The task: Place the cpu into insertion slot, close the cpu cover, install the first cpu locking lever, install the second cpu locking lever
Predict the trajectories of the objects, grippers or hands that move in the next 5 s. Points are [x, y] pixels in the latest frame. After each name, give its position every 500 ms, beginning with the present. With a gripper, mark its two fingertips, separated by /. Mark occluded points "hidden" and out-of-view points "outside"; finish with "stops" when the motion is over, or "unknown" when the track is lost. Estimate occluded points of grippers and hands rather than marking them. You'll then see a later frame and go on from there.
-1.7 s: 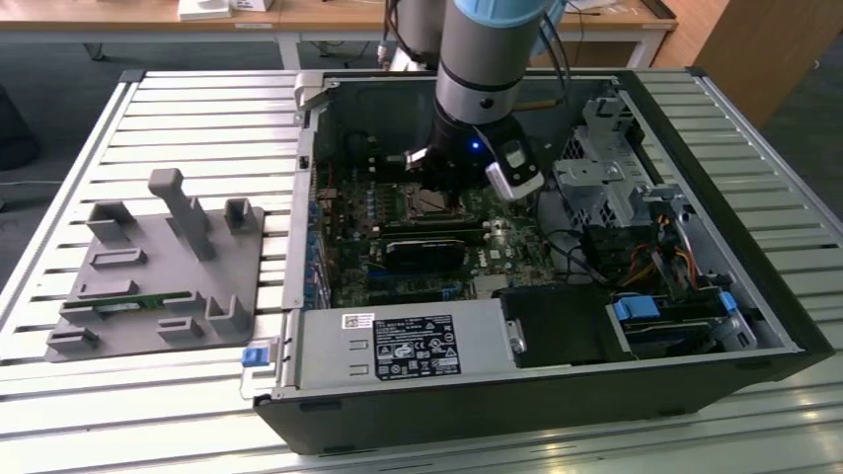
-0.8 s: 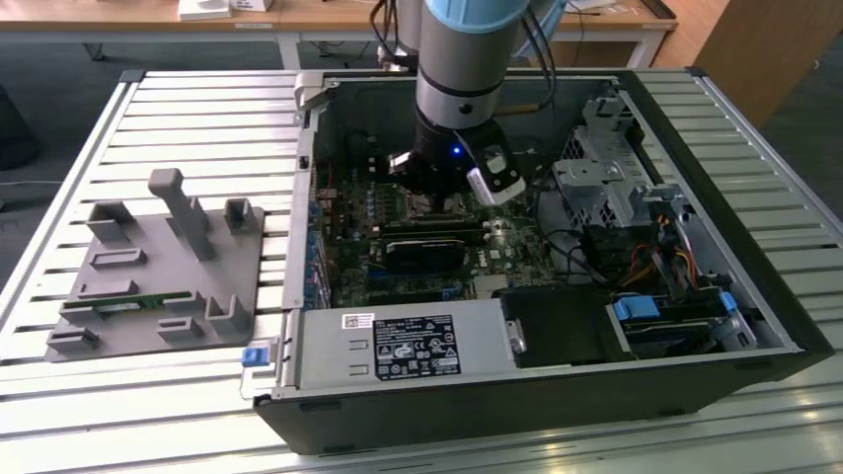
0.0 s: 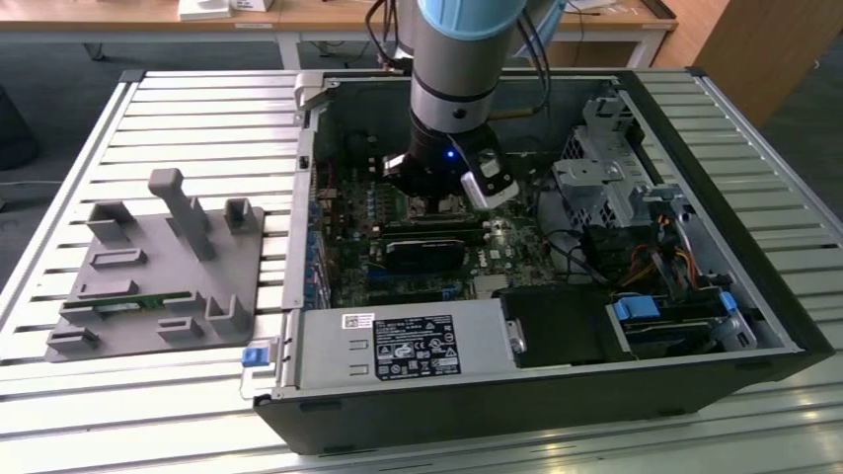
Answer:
gripper: [431, 216]/[430, 216] [430, 215]/[430, 215] [428, 217]/[428, 217] [425, 219]/[424, 219] [422, 221]/[422, 221] [420, 224]/[420, 224] [419, 221]/[418, 221] [418, 220]/[418, 220] [417, 222]/[417, 222] stops

